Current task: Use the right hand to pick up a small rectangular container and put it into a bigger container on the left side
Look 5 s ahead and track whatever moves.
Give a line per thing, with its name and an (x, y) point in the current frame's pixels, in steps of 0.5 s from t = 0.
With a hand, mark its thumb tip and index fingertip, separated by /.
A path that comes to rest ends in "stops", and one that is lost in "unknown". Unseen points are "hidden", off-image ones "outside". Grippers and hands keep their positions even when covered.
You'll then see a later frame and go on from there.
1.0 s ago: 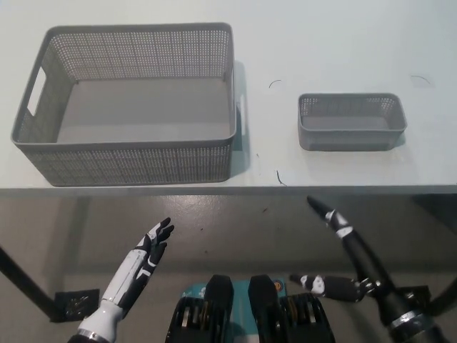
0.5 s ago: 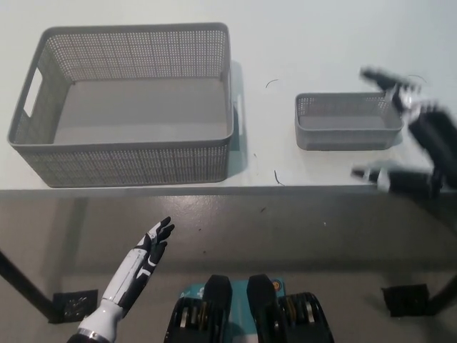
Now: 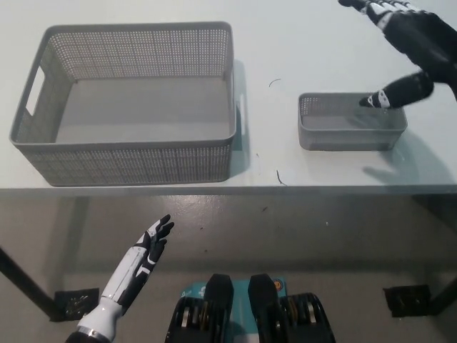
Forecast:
right robot hand: (360, 103)/(339, 1) (371, 77)/(338, 0) (376, 80)/(333, 22) (358, 96)/(323, 47) (362, 104)/(334, 55) (347, 109)/(320, 59) (347, 117)/(322, 67) (349, 131)/(325, 82) (347, 144)/(324, 95) (342, 151)/(321, 98) (332, 134)/(329, 88)

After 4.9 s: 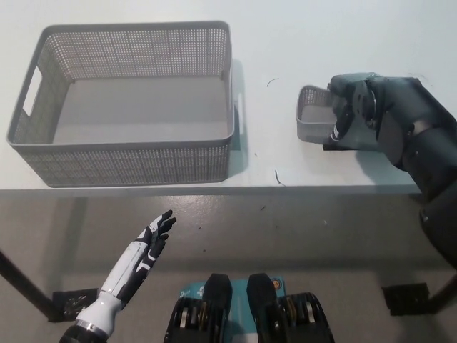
small gray rectangular basket: (350, 118) (346, 99) hidden hidden (109, 3) (127, 21) (158, 118) stops
left robot hand: (167, 235)/(171, 211) (167, 235)/(171, 211) (167, 235)/(171, 211) (168, 236)/(173, 211) (169, 236)/(174, 212) (169, 237)/(177, 207) (171, 229)/(180, 198) (173, 229)/(181, 199) (174, 230)/(183, 200) (175, 231)/(184, 202) (177, 225)/(185, 196)
right robot hand: (333, 139)/(328, 93) (328, 115)/(334, 67) outside outside (81, 15)/(100, 0) (103, 40)/(114, 0) (123, 66)/(134, 0) outside (308, 23)/(343, 0) (287, 175)/(313, 105) (297, 248)/(332, 168)

